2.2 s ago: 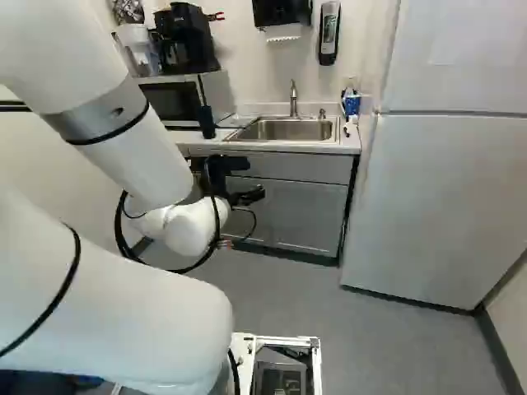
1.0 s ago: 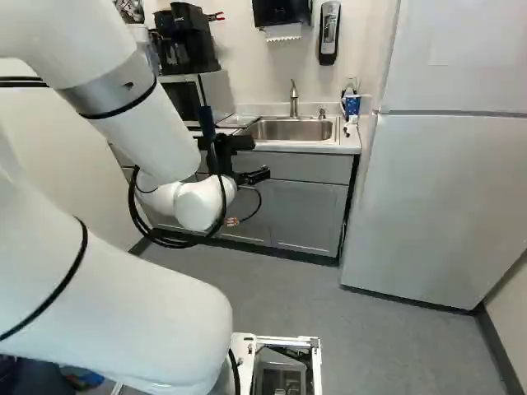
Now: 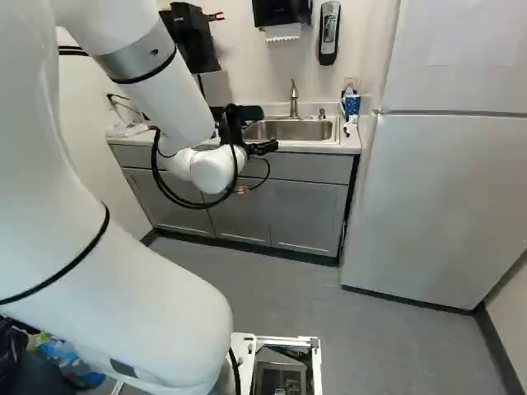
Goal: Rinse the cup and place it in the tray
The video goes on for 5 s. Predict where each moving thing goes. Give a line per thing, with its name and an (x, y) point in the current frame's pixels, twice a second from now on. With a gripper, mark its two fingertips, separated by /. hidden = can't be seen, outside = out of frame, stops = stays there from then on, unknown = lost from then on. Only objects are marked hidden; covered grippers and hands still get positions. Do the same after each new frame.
black gripper with orange tips: (239, 143)/(276, 145) (240, 135)/(277, 137) (240, 128)/(278, 129) (240, 121)/(278, 122) (240, 115)/(278, 117) (239, 110)/(278, 111) (238, 105)/(278, 106) (237, 100)/(277, 102) (236, 97)/(276, 99) (234, 94)/(276, 96) (233, 91)/(275, 93)

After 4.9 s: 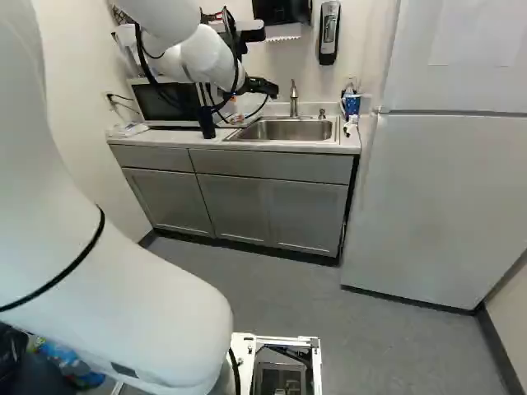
metal faucet handle: (293, 86) (293, 86) (293, 86) (293, 86) (292, 86) (291, 86) (286, 87) (280, 87) (276, 88) (278, 88) (288, 88)
black gripper with orange tips: (233, 92)/(275, 95) (231, 88)/(274, 88) (231, 82)/(273, 81) stops

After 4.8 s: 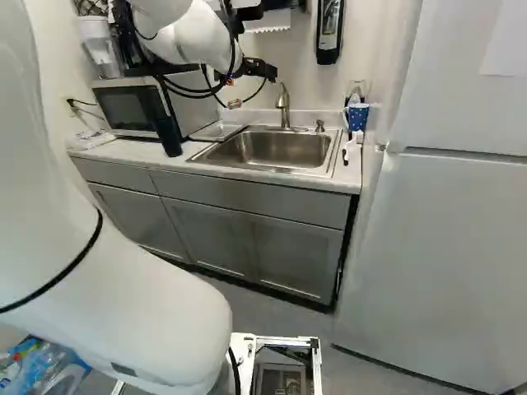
metal faucet handle: (284, 88) (294, 88) (295, 89) (293, 89) stops
black gripper with orange tips: (231, 83)/(273, 81) (231, 84)/(273, 81) (231, 84)/(273, 81) (231, 84)/(273, 81) (231, 84)/(273, 81) (231, 84)/(273, 81) (232, 84)/(274, 82) (235, 85)/(275, 82) (240, 88)/(279, 85) (245, 91)/(282, 88) (250, 93)/(285, 90)

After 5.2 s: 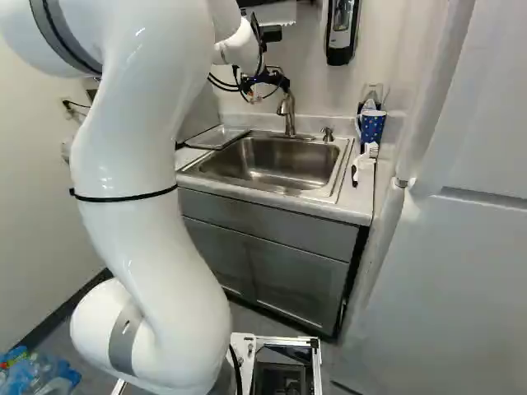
black gripper with orange tips: (251, 94)/(287, 91) (251, 93)/(287, 90) (252, 89)/(287, 86) (252, 86)/(287, 82) (252, 84)/(288, 80) (252, 83)/(288, 80) (254, 83)/(290, 80) (253, 83)/(288, 80) (240, 85)/(277, 82) (230, 94)/(268, 91) (225, 108)/(264, 106)

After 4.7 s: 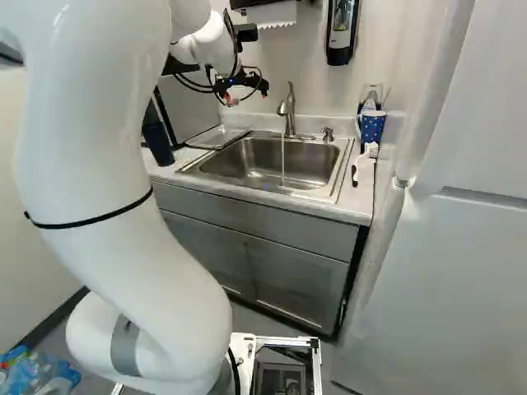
black gripper with orange tips: (226, 99)/(264, 97) (225, 115)/(263, 113) (225, 130)/(265, 128) (235, 136)/(276, 136) (242, 137)/(282, 137) (235, 137)/(276, 137) (221, 137)/(262, 136) (207, 138)/(248, 136) (193, 138)/(234, 135) (178, 139)/(220, 134) (164, 140)/(207, 134)

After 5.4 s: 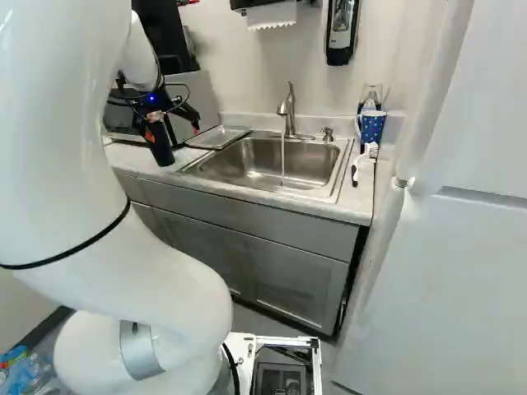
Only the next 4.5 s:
black gripper with orange tips: (153, 141)/(196, 133) (141, 141)/(184, 133) (142, 142)/(185, 135) (144, 145)/(186, 138) (143, 147)/(186, 140) stops

